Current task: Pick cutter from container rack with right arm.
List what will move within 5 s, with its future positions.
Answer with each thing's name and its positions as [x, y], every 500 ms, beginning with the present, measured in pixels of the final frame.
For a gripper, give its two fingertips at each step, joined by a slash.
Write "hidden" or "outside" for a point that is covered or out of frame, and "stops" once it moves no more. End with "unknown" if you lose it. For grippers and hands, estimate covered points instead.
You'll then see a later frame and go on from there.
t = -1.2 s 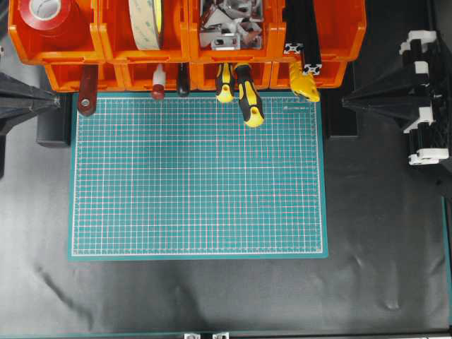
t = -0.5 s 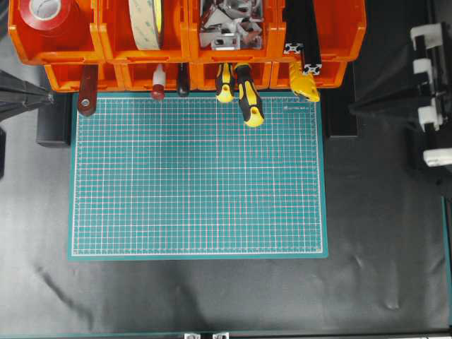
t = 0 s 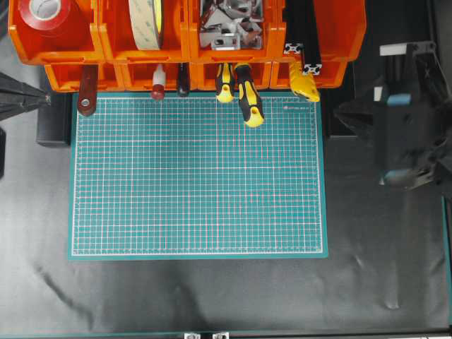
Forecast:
yellow cutter knife: [299, 66] [299, 66] [299, 66] [299, 66] [298, 66] [298, 70] [302, 93] [296, 157] [261, 219] [222, 213] [188, 178]
robot's left gripper: [37, 84]/[37, 91] [37, 86]/[37, 92] [37, 86]/[37, 92] [34, 85]/[33, 91] [33, 85]/[32, 91] [32, 85]/[32, 91] [31, 89]/[31, 95] [23, 93]/[22, 99] outside outside outside
robot's right gripper: [335, 122]/[335, 113] [325, 134]/[327, 126] [307, 141]/[315, 94] [297, 121]/[303, 79] [297, 112]/[302, 76] [296, 111]/[299, 91] [304, 129]/[310, 108] [309, 213]/[311, 192] [275, 277]/[270, 265] [236, 244]/[227, 234] [209, 205]/[198, 194]

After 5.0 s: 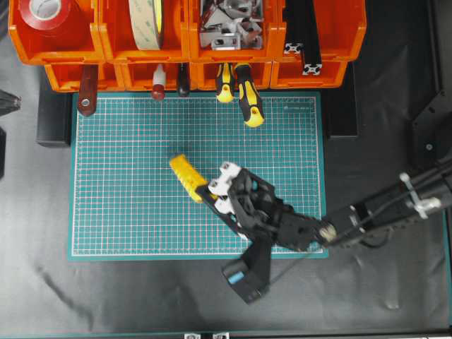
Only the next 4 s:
yellow cutter knife: [189, 178] [188, 179] [189, 181] [192, 182] [199, 182] stops
robot's right gripper: [209, 206]/[198, 194] [212, 210]/[201, 199] [214, 213]/[203, 201] [222, 220]/[198, 195] [229, 224]/[207, 192] [234, 229]/[213, 194] [232, 220]/[216, 178] [237, 242]/[225, 195] unknown

